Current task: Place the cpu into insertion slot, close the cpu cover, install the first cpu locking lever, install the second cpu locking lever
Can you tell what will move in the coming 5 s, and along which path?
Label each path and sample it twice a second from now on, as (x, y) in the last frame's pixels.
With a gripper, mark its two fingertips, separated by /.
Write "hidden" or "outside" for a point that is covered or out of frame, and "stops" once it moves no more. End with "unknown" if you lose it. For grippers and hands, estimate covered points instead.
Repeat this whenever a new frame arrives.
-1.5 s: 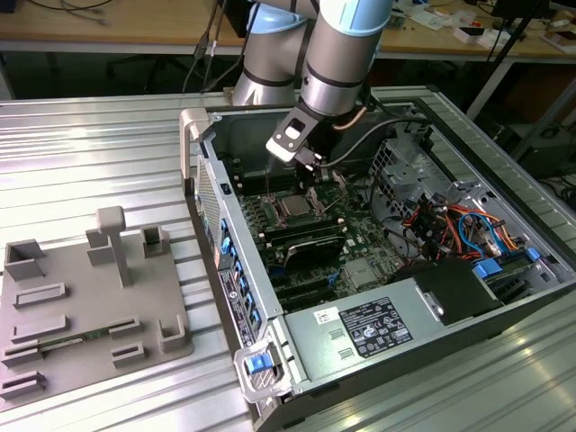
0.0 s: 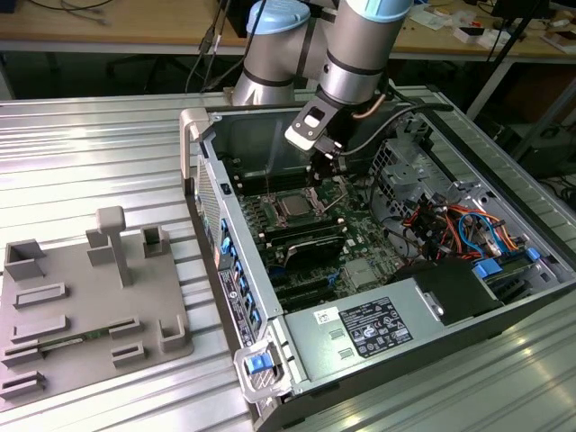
gripper: (315, 183)/(315, 182) (318, 182)/(318, 182) (322, 181)/(322, 181) (325, 178)/(325, 178) (329, 178)/(329, 178) (329, 178)/(329, 178) (329, 178)/(329, 177) (336, 176)/(336, 176) (343, 174)/(343, 173) (352, 172)/(352, 172) (355, 175)/(354, 175)

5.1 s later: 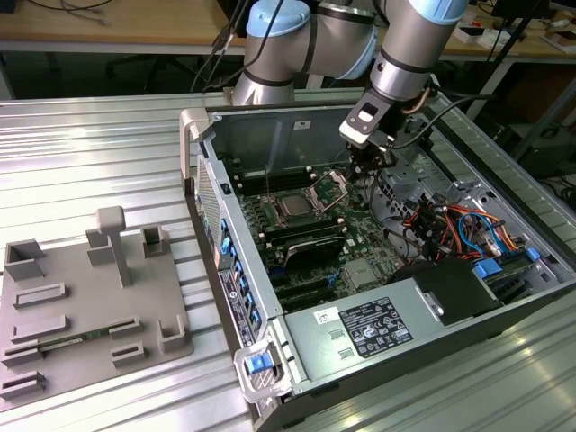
metal CPU socket cover: (328, 191) (326, 191) (323, 191) (320, 191) (316, 191) (307, 197) (298, 204) stops
gripper: (354, 175)/(354, 175) (349, 177)/(349, 177) (340, 179)/(340, 179) (332, 181)/(332, 181) (327, 183)/(327, 183) (323, 185)/(323, 184) (322, 185)/(322, 185) (322, 185)/(322, 185) (320, 185)/(320, 185) (310, 187)/(310, 187) (306, 188)/(306, 188)

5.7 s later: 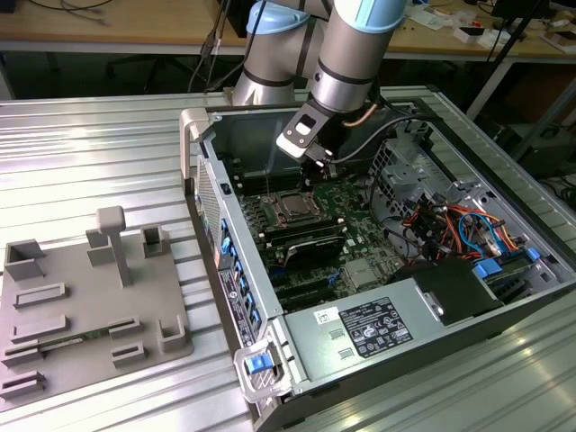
gripper: (305, 188)/(305, 188) (305, 188)/(305, 188) (301, 189)/(301, 189) (294, 190)/(294, 190) (293, 190)/(293, 189) (294, 186)/(294, 186) (297, 177)/(297, 177) (299, 169)/(299, 169) stops

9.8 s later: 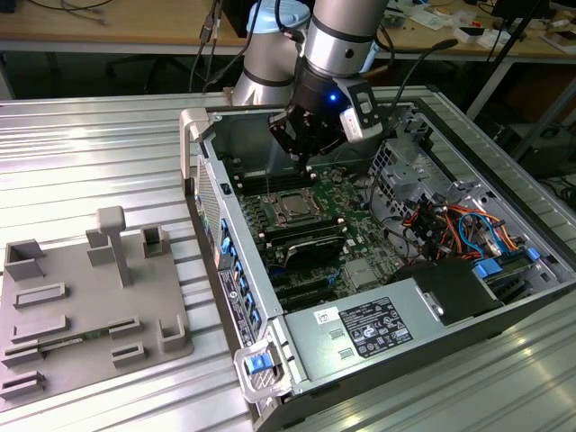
gripper: (299, 169)/(298, 169) (299, 169)/(298, 169) (299, 169)/(298, 169) (297, 170)/(296, 170) (292, 171)/(292, 171) (288, 173)/(288, 173) (273, 176)/(272, 176) (269, 177)/(268, 177) (266, 174)/(266, 174) (273, 172)/(272, 172) (273, 172)/(272, 172)

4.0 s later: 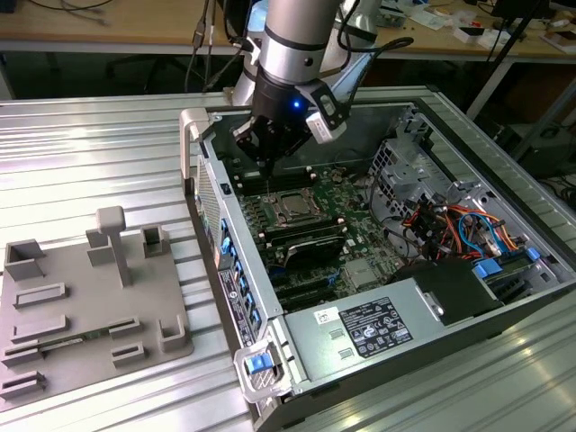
thin metal CPU locking lever: (267, 182) (271, 182) (275, 183) (279, 183) (283, 183) stops
gripper: (266, 174)/(266, 174) (273, 172)/(272, 172) (273, 172)/(272, 172) (273, 172)/(273, 172) (277, 172)/(277, 172) (290, 172)/(289, 172) (290, 172)/(290, 173) (291, 173)/(291, 173) (291, 173)/(291, 173) stops

